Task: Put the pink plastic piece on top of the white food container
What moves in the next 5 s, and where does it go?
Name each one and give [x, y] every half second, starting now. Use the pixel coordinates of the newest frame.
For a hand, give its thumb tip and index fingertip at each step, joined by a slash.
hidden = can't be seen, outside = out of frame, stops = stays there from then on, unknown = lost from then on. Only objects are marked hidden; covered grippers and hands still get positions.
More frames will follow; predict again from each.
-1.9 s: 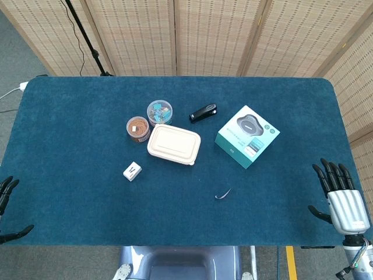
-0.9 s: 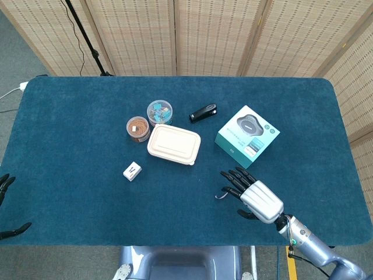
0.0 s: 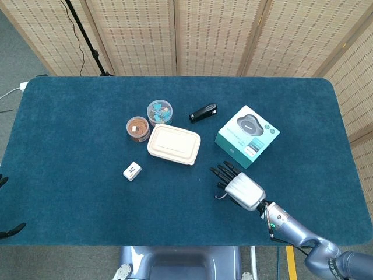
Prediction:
pink plastic strip: [223, 195] [223, 195] [223, 195] [224, 195] [224, 196] [224, 197] [221, 195] [210, 178] [196, 158] [190, 146] [182, 140]
left robot hand: [26, 223]/[8, 178] [29, 225]/[12, 179] [29, 225]/[13, 179] [30, 225]/[14, 178] [29, 224]/[13, 178] [29, 224]/[12, 178] [28, 224]/[12, 178] [26, 225]/[9, 179] [27, 226]/[10, 179] [29, 222]/[12, 177] [33, 221]/[19, 175]
right robot hand: [230, 197]/[219, 186] [231, 193]/[223, 186] [231, 192]/[226, 187] [231, 191]/[227, 187] [231, 192]/[227, 188] [230, 193]/[226, 188] [227, 190]/[223, 185] [216, 174]/[210, 168] [203, 157]/[196, 151] [198, 144]/[191, 138] [188, 137]/[183, 131]

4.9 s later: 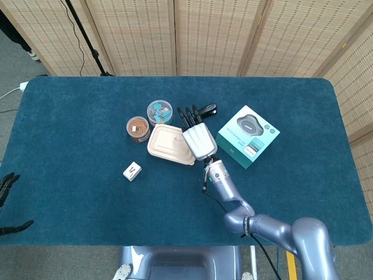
pink plastic strip: [182, 140] [178, 139] [175, 140] stops
left robot hand: [34, 221]/[20, 176] [32, 219]/[17, 173] [30, 217]/[14, 172] [29, 216]/[12, 172] [28, 217]/[12, 172] [29, 218]/[12, 173] [35, 212]/[20, 166] [61, 198]/[56, 150] [101, 182]/[100, 141] [146, 171]/[142, 139] [171, 168]/[166, 139]
right robot hand: [189, 137]/[184, 131] [185, 136]/[179, 130] [181, 136]/[176, 132] [179, 138]/[173, 134] [179, 138]/[169, 128] [186, 134]/[175, 112] [222, 138]/[212, 104] [272, 169]/[271, 129] [301, 191]/[312, 151] [311, 192]/[327, 152] [314, 189]/[333, 149]

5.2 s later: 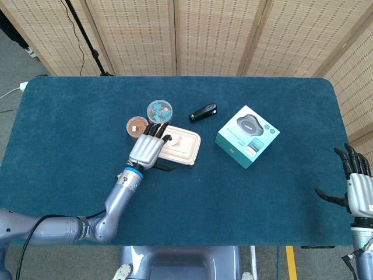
left robot hand: [176, 167]/[171, 139] [176, 168]/[171, 141] [177, 168]/[172, 142] [178, 168]/[173, 142] [176, 168]/[170, 143] [174, 168]/[168, 142] [173, 168]/[167, 141] [168, 169]/[163, 142] stops

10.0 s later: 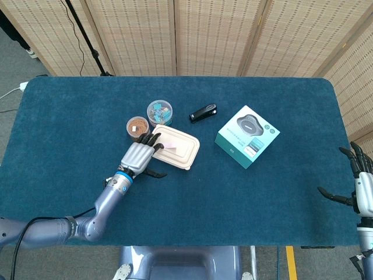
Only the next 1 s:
left robot hand: [167, 174]/[163, 148] [163, 166]/[157, 138] [104, 158]/[104, 116]

